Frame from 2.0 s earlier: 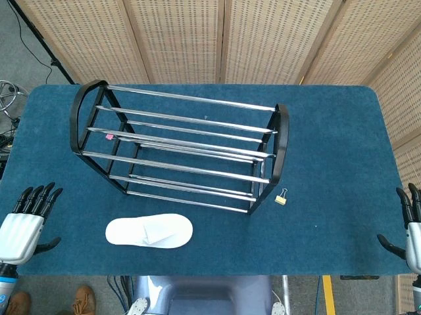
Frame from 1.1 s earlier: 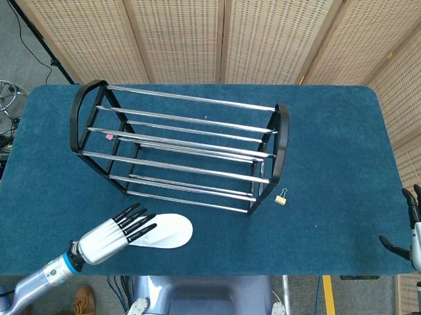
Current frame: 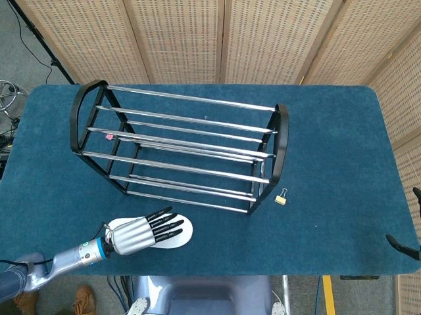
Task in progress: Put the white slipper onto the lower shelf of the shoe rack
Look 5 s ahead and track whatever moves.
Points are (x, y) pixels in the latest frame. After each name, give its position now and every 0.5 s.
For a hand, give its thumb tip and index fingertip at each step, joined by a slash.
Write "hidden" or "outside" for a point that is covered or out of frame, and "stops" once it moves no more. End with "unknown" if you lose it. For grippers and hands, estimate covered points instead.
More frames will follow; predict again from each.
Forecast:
white slipper: (149, 231) (149, 231) (150, 232) (141, 241) (140, 241) (148, 225) (151, 212) (154, 201) (153, 192) (157, 186) (158, 182)
left robot hand: (157, 240)/(183, 230) (162, 238)/(184, 232) (163, 238)/(178, 241) (158, 238)/(170, 238) (157, 238)/(169, 240) (162, 216)/(174, 213) (165, 199)/(176, 195) (167, 187)/(176, 181) (164, 177)/(172, 169) (168, 172)/(176, 163) (168, 169)/(176, 158)
right robot hand: (386, 235)/(414, 188) (386, 235)/(414, 188) (384, 236)/(410, 188) (383, 236)/(408, 189) (381, 237)/(405, 189) (381, 237)/(405, 189) (381, 236)/(405, 189) (379, 237)/(403, 189) (380, 236)/(403, 189) (382, 236)/(406, 188) (383, 234)/(407, 188)

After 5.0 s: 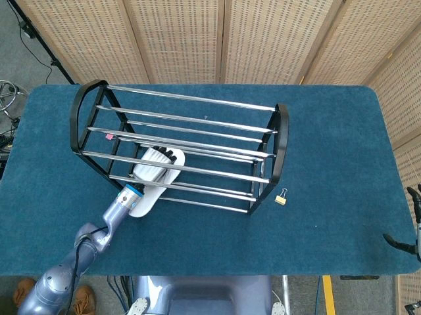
left robot hand: (168, 169)/(176, 158) (162, 168)/(171, 156) (162, 171)/(172, 157) (161, 172)/(170, 156) (159, 173)/(170, 154) (161, 174)/(176, 150) (164, 176)/(178, 154) (164, 178)/(178, 156) (166, 187)/(180, 166) (164, 206)/(182, 186) (156, 233)/(179, 216)
right robot hand: (383, 234)/(407, 188) (382, 234)/(405, 188) (382, 235)/(406, 188) (382, 236)/(407, 188) (382, 236)/(407, 188) (381, 236)/(405, 189) (381, 236)/(406, 189) (381, 236)/(406, 189) (380, 237)/(404, 189) (378, 237)/(401, 190) (375, 238)/(397, 191)

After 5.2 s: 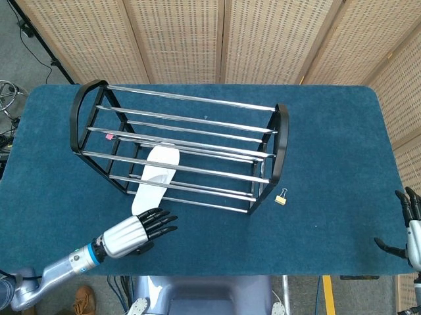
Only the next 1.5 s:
left robot hand: (153, 244)/(178, 228) (115, 254)/(137, 236) (68, 228)/(79, 198) (50, 222)/(50, 176)

